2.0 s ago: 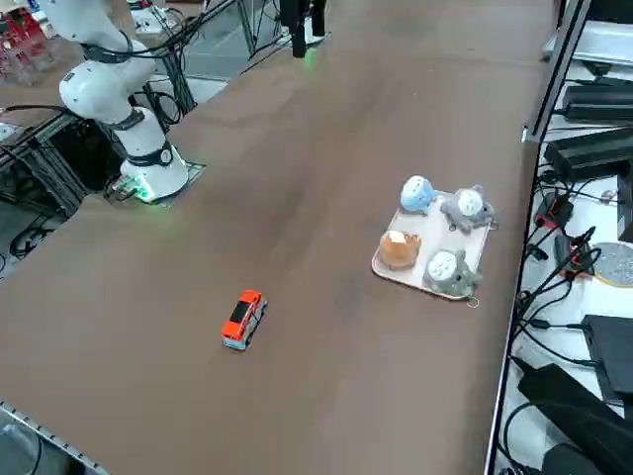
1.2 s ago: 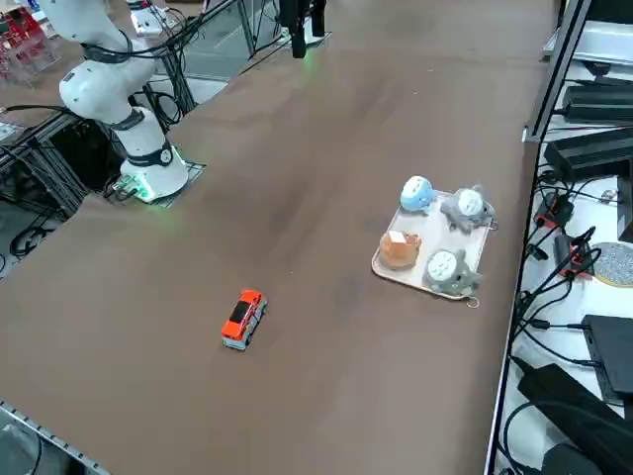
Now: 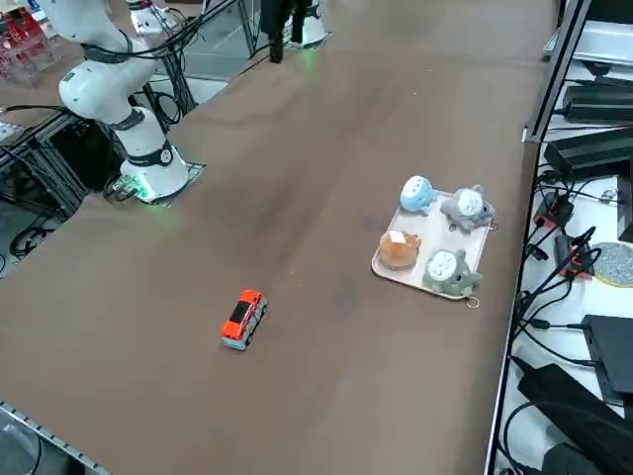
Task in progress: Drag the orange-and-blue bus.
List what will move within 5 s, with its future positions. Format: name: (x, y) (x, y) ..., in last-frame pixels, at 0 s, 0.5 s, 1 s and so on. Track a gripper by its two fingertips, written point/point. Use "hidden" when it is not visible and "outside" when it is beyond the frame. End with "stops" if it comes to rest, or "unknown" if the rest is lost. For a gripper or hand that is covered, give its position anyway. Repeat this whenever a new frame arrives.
orange-and-blue toy bus: (244, 320) (244, 320) (244, 320) (244, 320) (244, 320) (244, 320) (244, 320) (244, 320) (244, 320) (252, 311) (260, 302)
gripper: (276, 62)/(297, 43) (223, 85)/(257, 70) (203, 149)/(250, 145) (186, 249)/(235, 253) (206, 292)/(248, 299) (214, 300)/(252, 308) (221, 307)/(259, 314) (224, 310)/(260, 317) (233, 312)/(258, 319) stops

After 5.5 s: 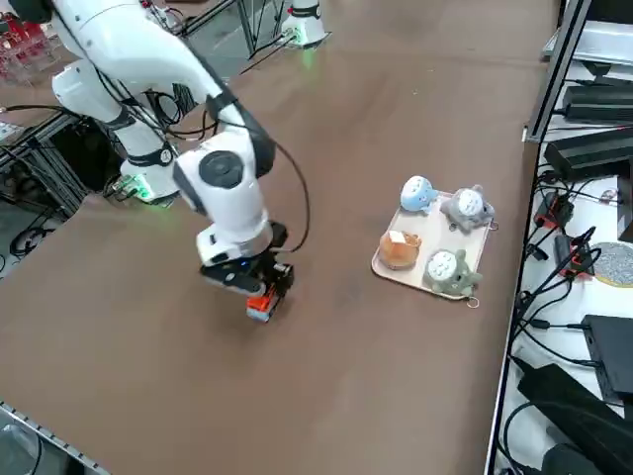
orange-and-blue toy bus: (268, 294) (287, 267) (303, 243) (313, 225) (322, 207) (334, 186) (342, 171) (346, 162) (346, 156) (346, 150) (346, 144)
gripper: (258, 285)/(281, 293) (284, 254)/(307, 262) (292, 238)/(314, 244) (304, 216)/(324, 223) (315, 200)/(334, 208) (329, 179)/(348, 185) (336, 166)/(354, 172) (339, 159)/(357, 165) (340, 151)/(357, 157) (338, 144)/(356, 149) (338, 138)/(364, 145)

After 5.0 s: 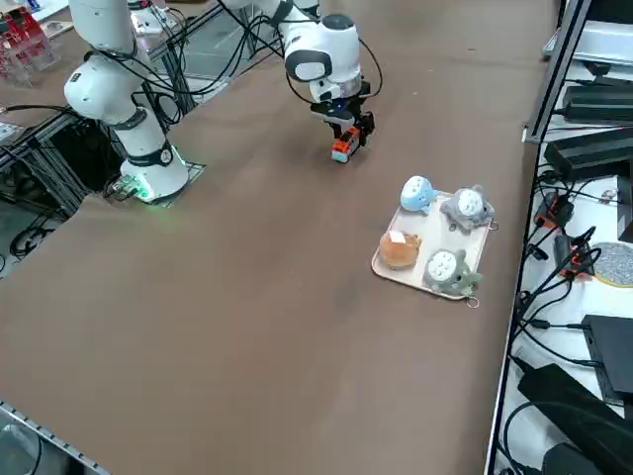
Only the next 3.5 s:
gripper: (338, 138)/(364, 145) (338, 128)/(365, 134) (325, 102)/(356, 105) (315, 99)/(349, 100) (296, 93)/(330, 89) (284, 89)/(314, 73) (284, 90)/(304, 68) (300, 67)/(314, 45)

